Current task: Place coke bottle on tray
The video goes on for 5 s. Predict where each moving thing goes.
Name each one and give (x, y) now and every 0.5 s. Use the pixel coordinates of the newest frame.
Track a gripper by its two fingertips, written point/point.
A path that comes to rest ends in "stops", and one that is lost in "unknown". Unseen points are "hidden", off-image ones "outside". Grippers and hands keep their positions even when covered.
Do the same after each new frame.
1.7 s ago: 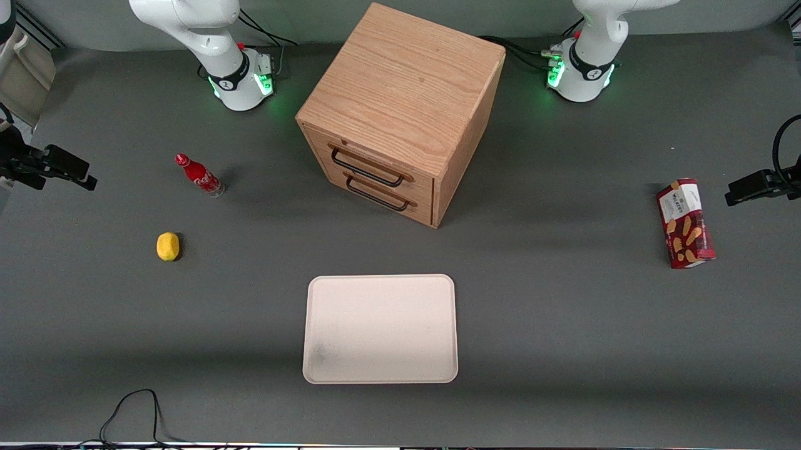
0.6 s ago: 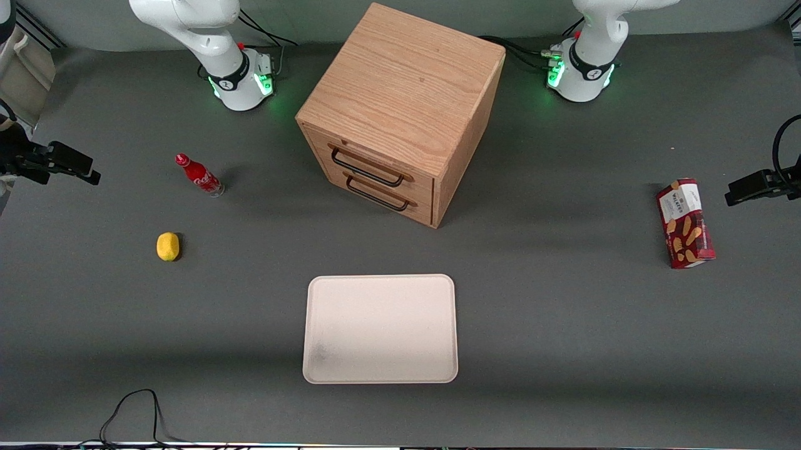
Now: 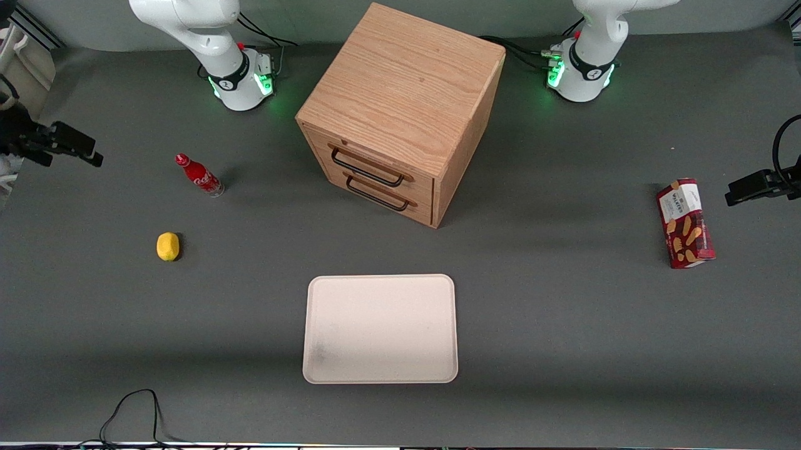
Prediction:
gripper: (54, 163)/(100, 163) (82, 116)/(125, 114) (90, 91)/(133, 90) (82, 94)/(123, 92) (83, 95)/(125, 91) (83, 97)/(126, 90) (85, 98)/(127, 91) (86, 99)/(129, 92) (87, 99)/(129, 92) (92, 105)/(133, 98) (122, 135)/(160, 129)

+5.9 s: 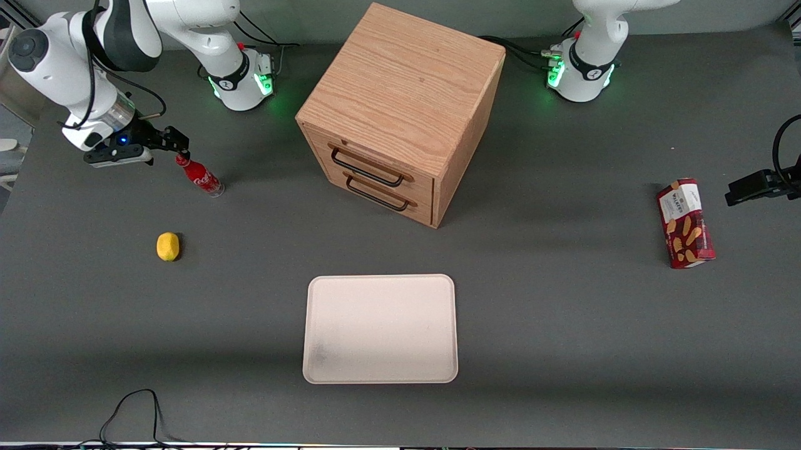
red coke bottle: (200, 176) (200, 176) (200, 176) (200, 176) (202, 176) (178, 170) (145, 161) (127, 168) (117, 185) (185, 242) (265, 293)
gripper: (154, 162)/(188, 157) (165, 165)/(197, 160) (169, 171)/(201, 167) (172, 171)/(203, 167) (185, 168)/(197, 166) (179, 165)/(191, 163) (133, 154)/(146, 153) (80, 131)/(96, 129) (84, 167)/(101, 164) (156, 253)/(174, 249) (246, 282)/(264, 279)

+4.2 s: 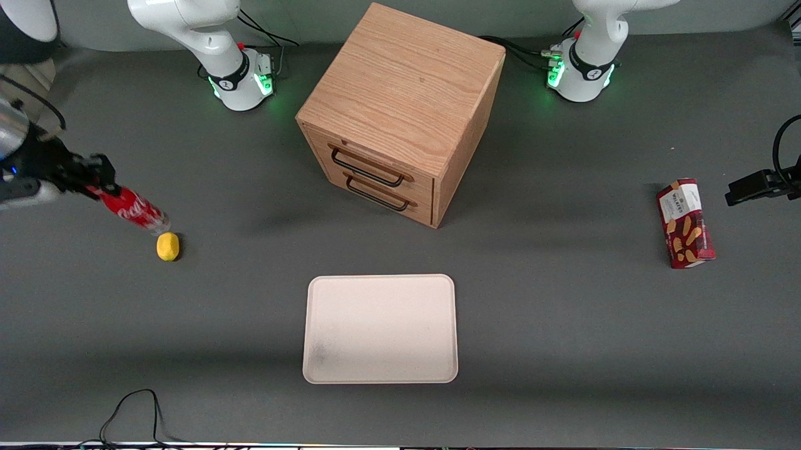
red coke bottle: (131, 207) (216, 262) (272, 294) (292, 302) (307, 315) (316, 326) (318, 333) stops
gripper: (103, 198)/(120, 195) (193, 272)/(211, 268) (258, 281)/(276, 278) (278, 298)/(294, 296) (290, 308)/(305, 305) (299, 318)/(313, 315) (300, 327)/(314, 324) (301, 327)/(315, 324) (291, 328)/(325, 320) (275, 311)/(314, 304) (179, 239)/(224, 237)

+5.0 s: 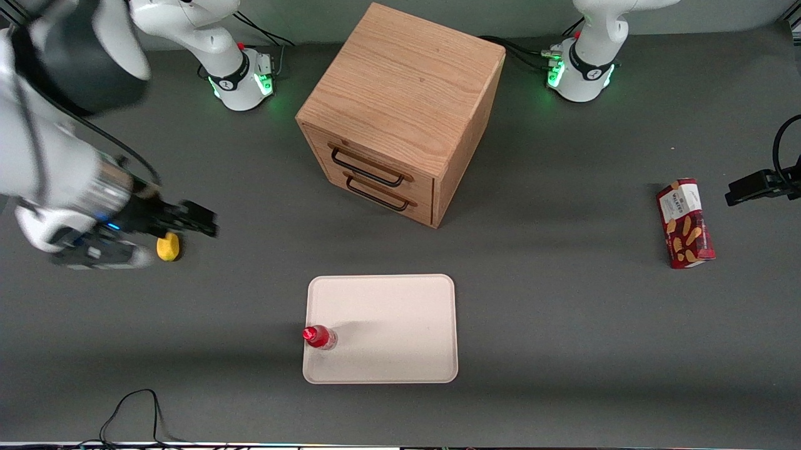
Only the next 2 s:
gripper: (170, 234)/(215, 233) (70, 161)/(112, 162) (51, 156)/(98, 156) (47, 173)/(94, 172) (40, 176)/(88, 175)

